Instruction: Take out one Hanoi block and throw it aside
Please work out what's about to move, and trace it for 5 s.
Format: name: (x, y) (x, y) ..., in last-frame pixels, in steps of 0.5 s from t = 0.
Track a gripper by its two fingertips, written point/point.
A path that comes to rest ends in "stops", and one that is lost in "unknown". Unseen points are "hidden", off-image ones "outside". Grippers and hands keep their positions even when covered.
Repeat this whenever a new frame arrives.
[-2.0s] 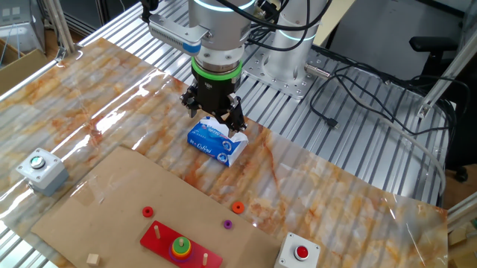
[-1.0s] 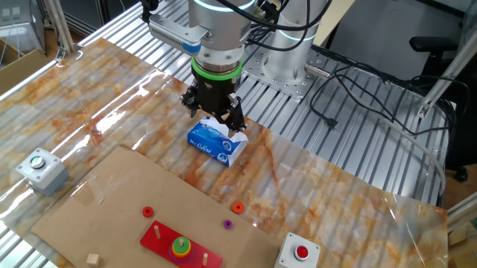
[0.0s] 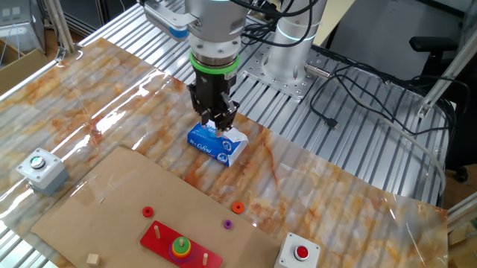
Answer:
gripper: (219, 134)/(205, 123) (215, 131)/(209, 126) (212, 129)/(212, 129) (212, 128)/(212, 128) (211, 130)/(211, 130) (204, 140)/(204, 140) (199, 152)/(199, 152) stops

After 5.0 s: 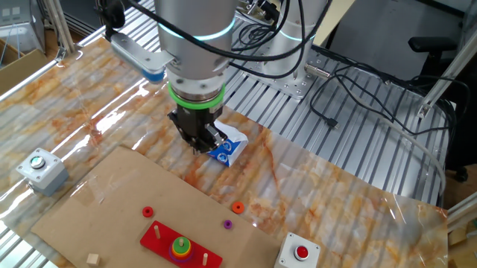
gripper: (197, 151)/(197, 151) (197, 151)/(197, 151) (197, 151)/(197, 151) (198, 156)/(198, 156) (198, 177)/(198, 177) (191, 195)/(191, 195) (184, 212)/(184, 212) (181, 216)/(181, 216) (182, 219)/(180, 217) (194, 230)/(172, 214) (195, 232)/(172, 215)

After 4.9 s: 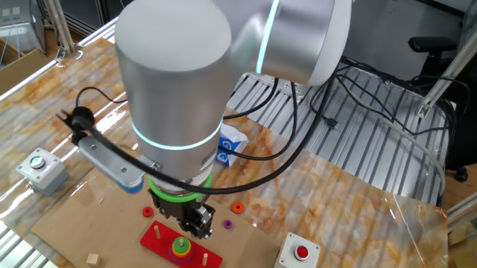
gripper: (195, 232)/(172, 215) (191, 230)/(175, 219) (192, 229)/(176, 218) (186, 226)/(181, 222) (182, 227)/(182, 227) (185, 221)/(185, 221) (189, 233)/(181, 228) (190, 232)/(181, 227) (191, 238)/(176, 228) (191, 245)/(175, 235) (189, 245)/(174, 235)

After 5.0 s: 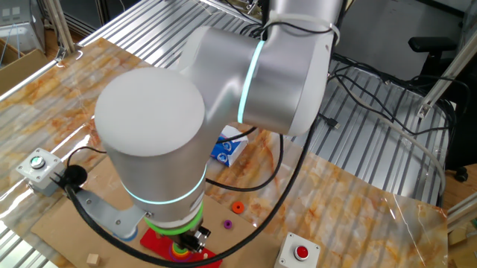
gripper: (190, 246)/(174, 235) (185, 249)/(170, 239) (186, 250)/(171, 240) (186, 251)/(170, 241) (184, 252)/(169, 242) (185, 251)/(169, 242) (188, 248)/(173, 239) (187, 254)/(172, 244) stops

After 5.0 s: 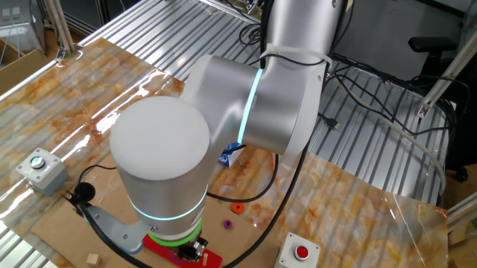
gripper: (187, 254)/(172, 245) (186, 254)/(174, 246) (180, 249)/(180, 249) (182, 250)/(177, 246) (187, 254)/(172, 244) (189, 250)/(174, 240) (195, 246)/(180, 236) (195, 246)/(180, 236) (193, 245)/(178, 235) stops

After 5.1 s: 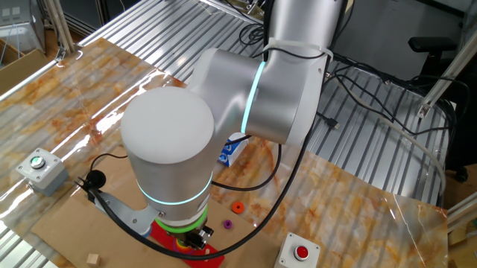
gripper: (192, 243)/(180, 236) (192, 242)/(180, 234) (192, 242)/(180, 235) (193, 243)/(179, 234) (193, 243)/(178, 233) (193, 243)/(179, 233) (193, 243)/(178, 233) (193, 242)/(179, 233) (191, 241)/(180, 234) (191, 239)/(180, 232) (193, 234)/(182, 226)

